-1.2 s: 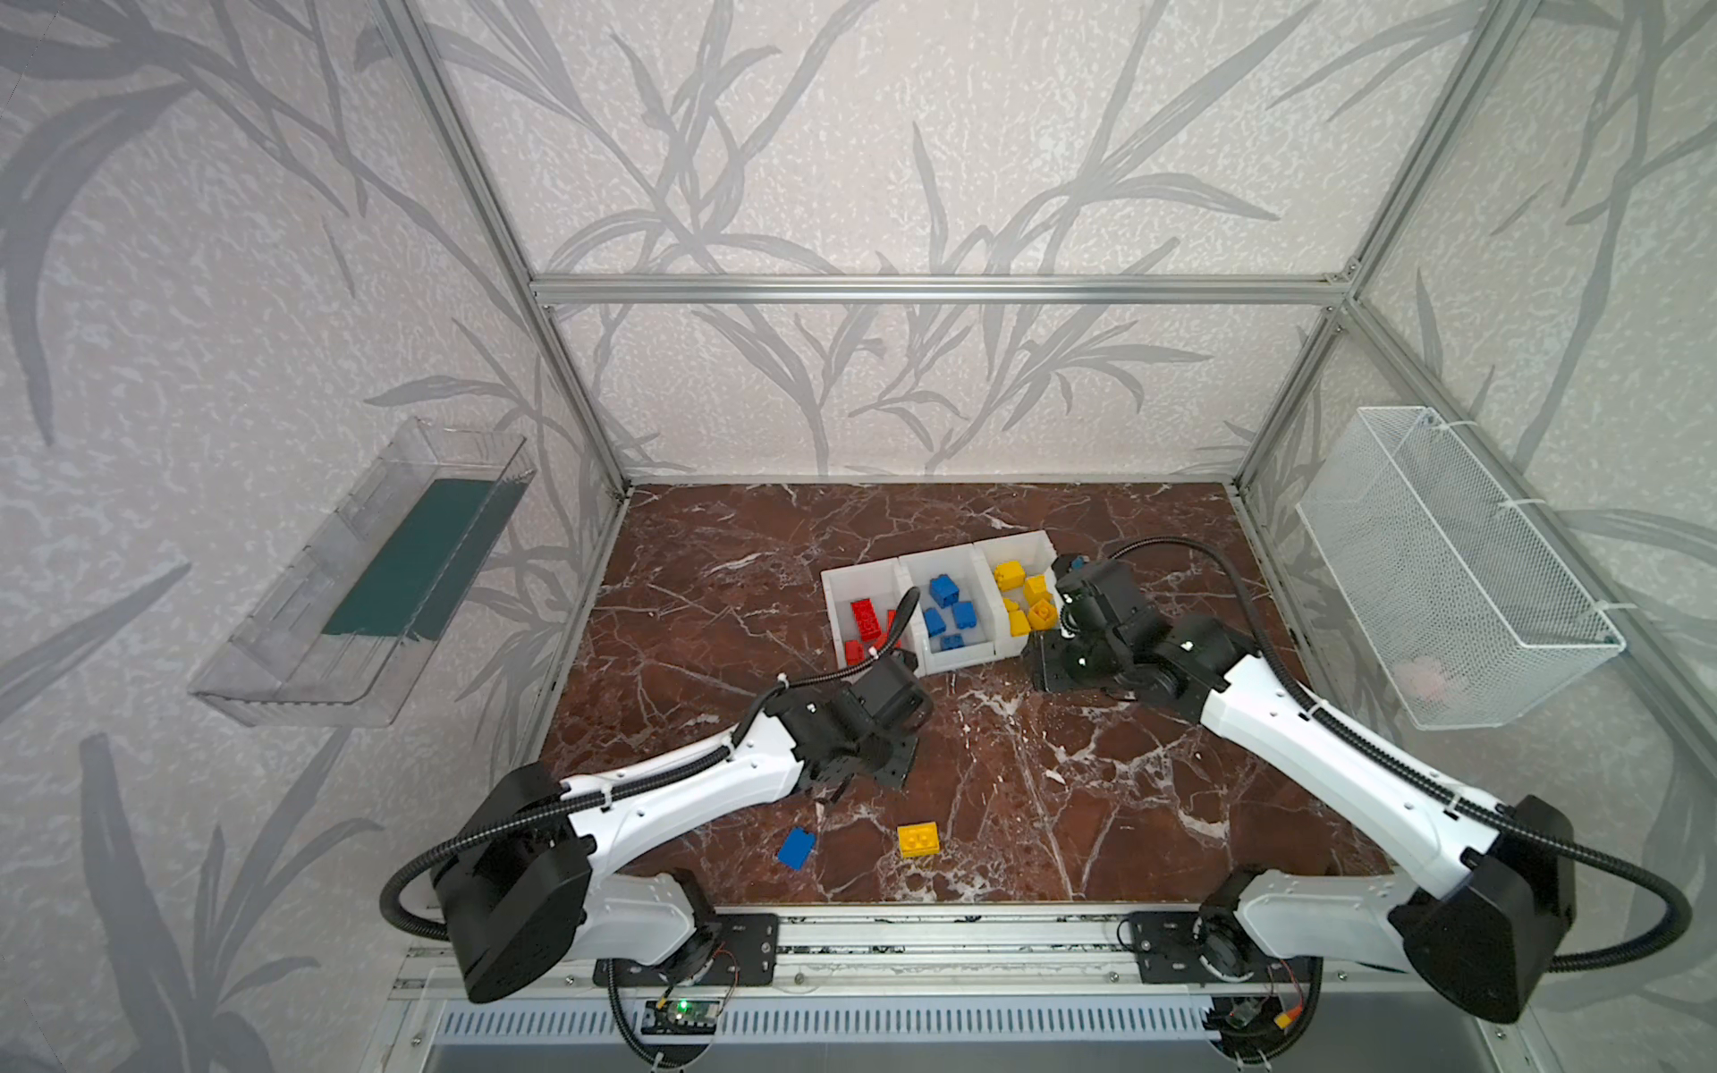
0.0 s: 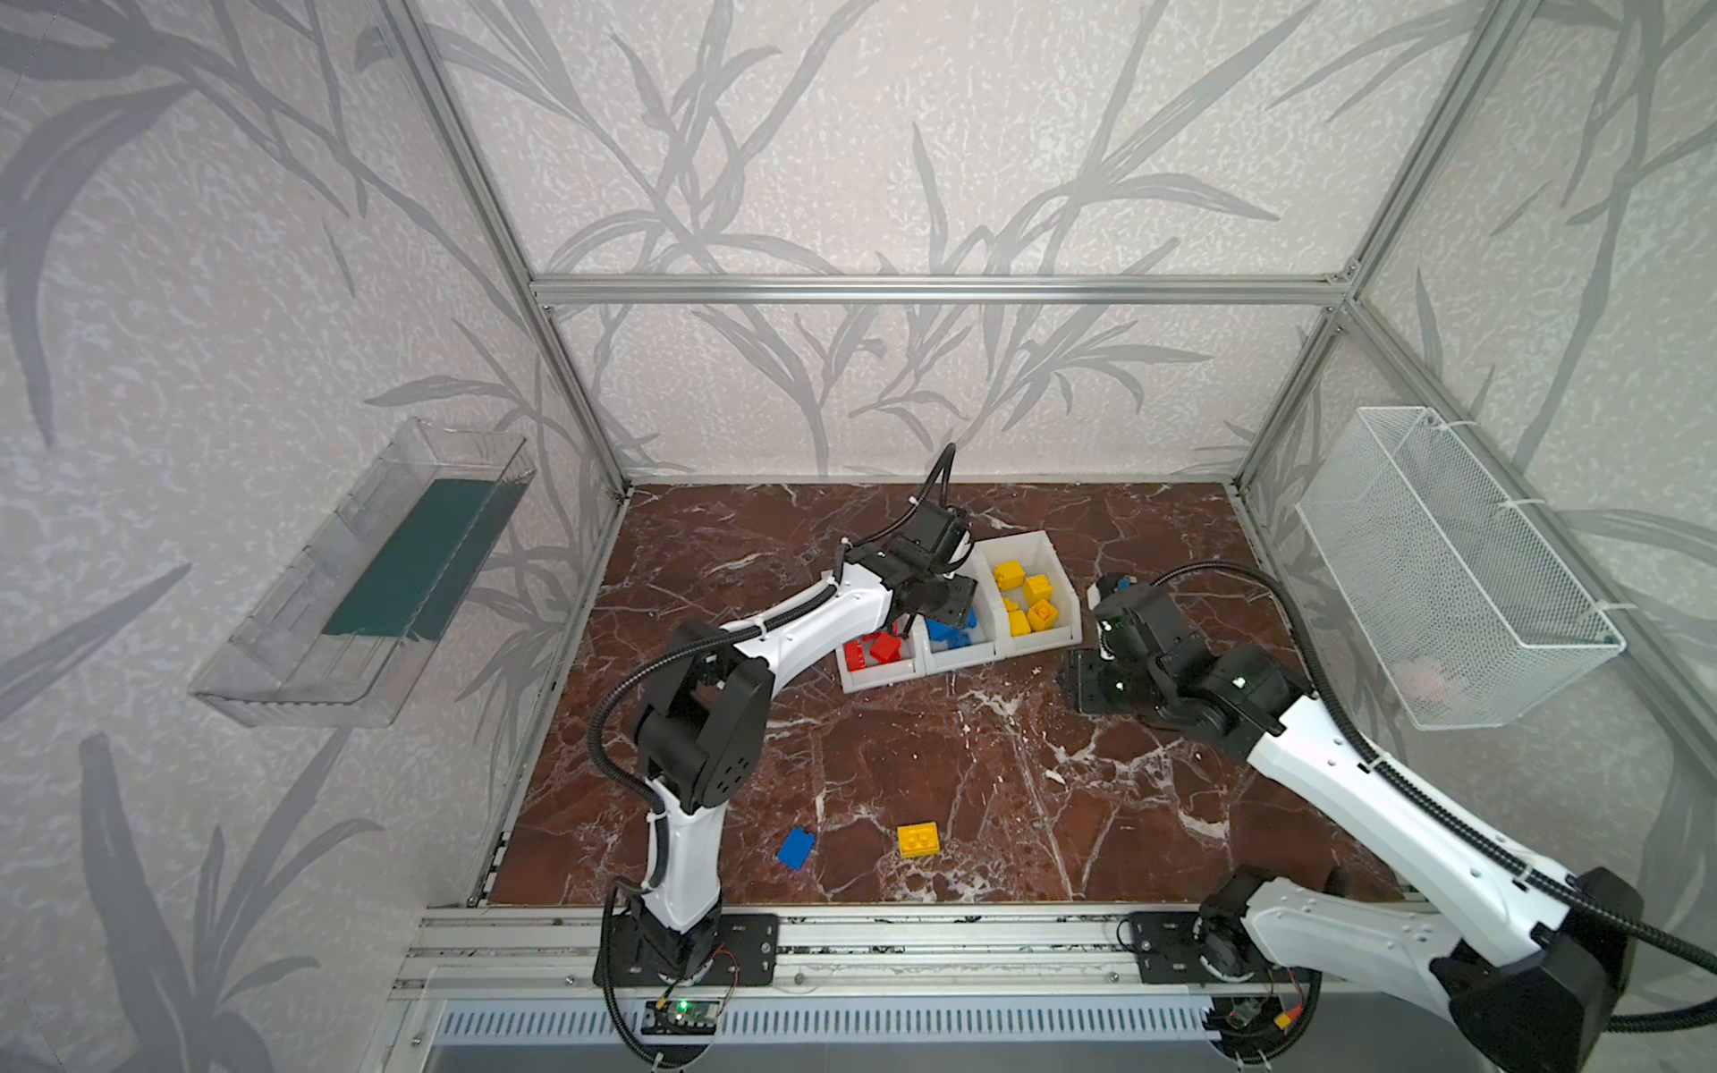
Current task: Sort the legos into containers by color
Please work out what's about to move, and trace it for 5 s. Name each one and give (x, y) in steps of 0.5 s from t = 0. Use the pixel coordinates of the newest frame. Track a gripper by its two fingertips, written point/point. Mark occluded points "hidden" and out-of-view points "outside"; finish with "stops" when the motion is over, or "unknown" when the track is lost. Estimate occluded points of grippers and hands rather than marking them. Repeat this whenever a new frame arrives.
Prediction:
yellow lego brick: (918, 840) (918, 840) (918, 840) (918, 840) hidden hidden hidden hidden (1017, 596) stops
robot's left gripper: (932, 587)/(967, 599) (888, 578)/(925, 586) (804, 615)/(844, 615) (766, 647)/(807, 643) (764, 663)/(805, 657) (764, 667)/(805, 662) (764, 668)/(805, 662) (763, 670)/(804, 664) (757, 684)/(798, 675) (755, 692)/(798, 682) (771, 723)/(814, 717)
robot's right gripper: (1060, 672)/(1099, 672) (1048, 686)/(1085, 685) (960, 771)/(996, 754) (902, 838)/(942, 812) (896, 856)/(942, 829) (901, 853)/(939, 833) (911, 834)/(942, 818) (995, 628)/(1025, 625) (1016, 579)/(1046, 581) (1008, 574)/(1045, 579) (1022, 582)/(1061, 587)

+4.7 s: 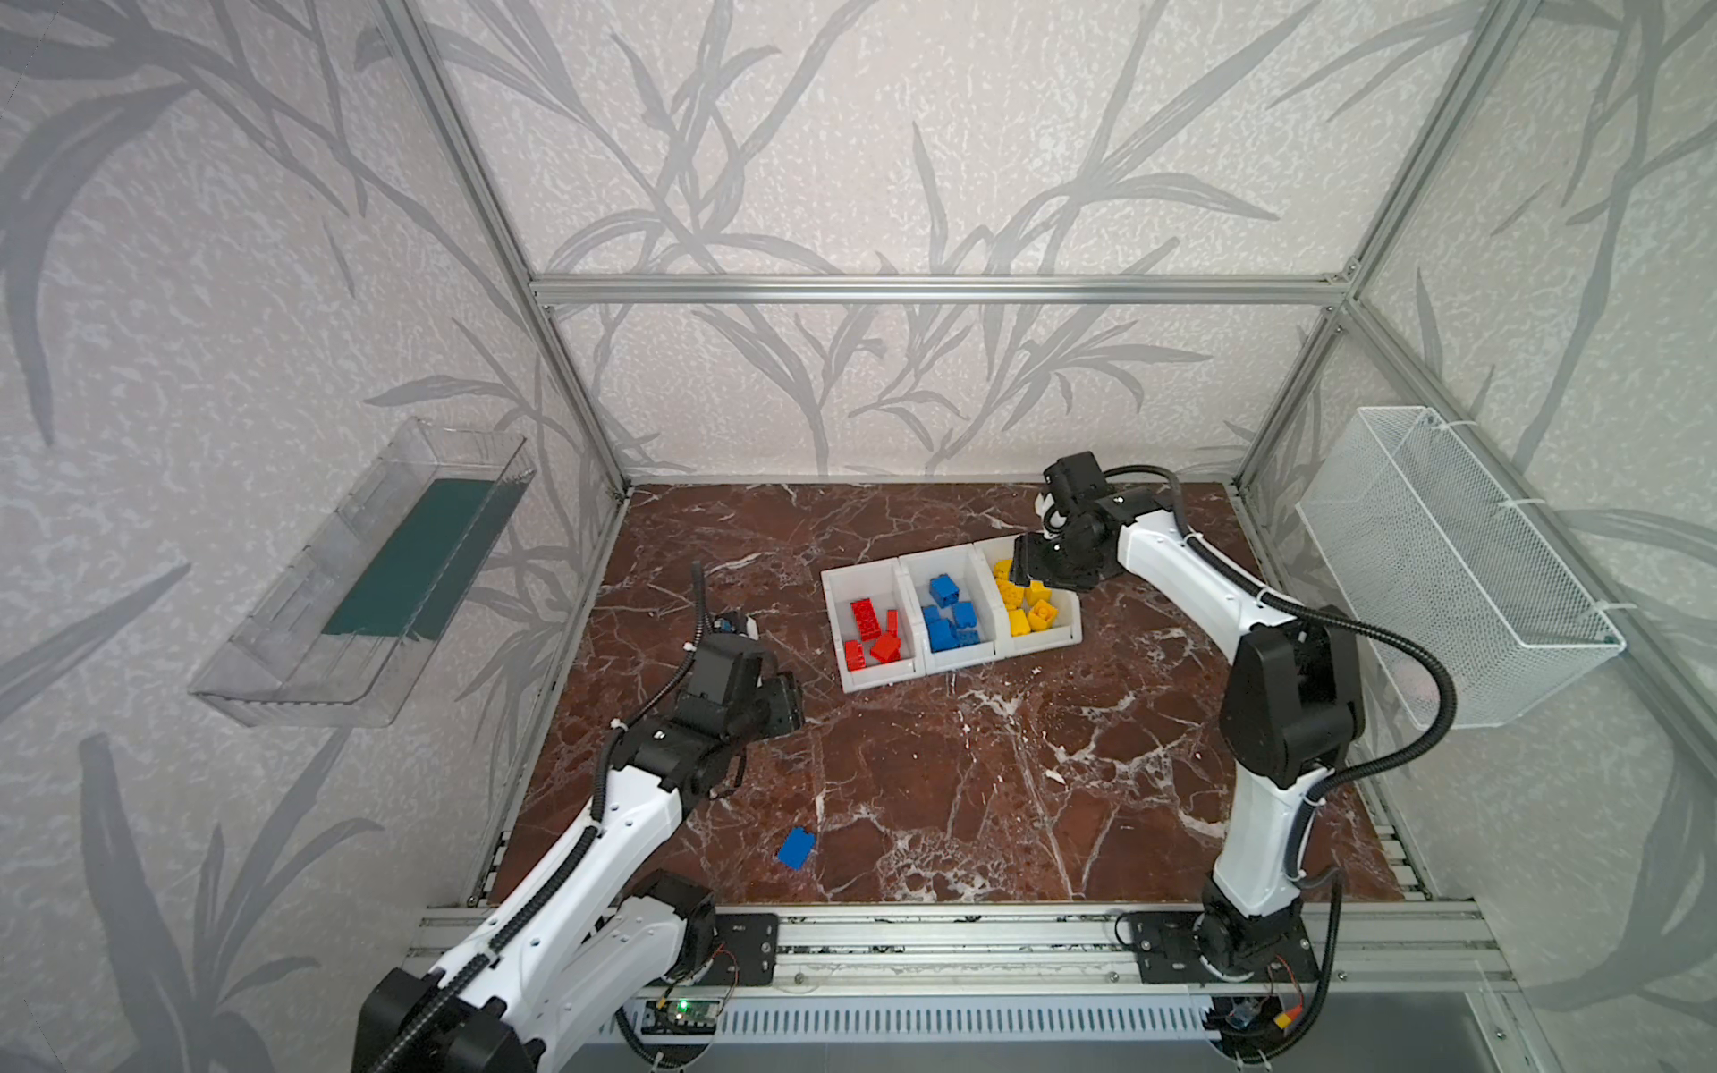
blue lego brick: (797, 848) (797, 848) (797, 848) hidden hidden hidden hidden hidden hidden (960, 593) (960, 593)
robot's left gripper: (759, 697)/(801, 688) (785, 744)/(828, 742) (789, 805)/(833, 806) (785, 837)/(828, 841) (788, 843)/(820, 846) (810, 822)/(831, 826) (908, 642)/(928, 646) (952, 590)/(973, 595) (926, 587)/(960, 593) (709, 585)/(770, 576) (645, 667)/(711, 645)
robot's right gripper: (1012, 575)/(1049, 580) (1026, 590)/(1065, 595) (1025, 602)/(1063, 607) (1024, 609)/(1062, 615) (1025, 608)/(1063, 613) (1030, 604)/(1068, 610) (1051, 613)/(1091, 619) (1075, 636)/(1118, 643) (1095, 637)/(1142, 645) (1143, 606)/(1212, 613) (1147, 642)/(1219, 648)

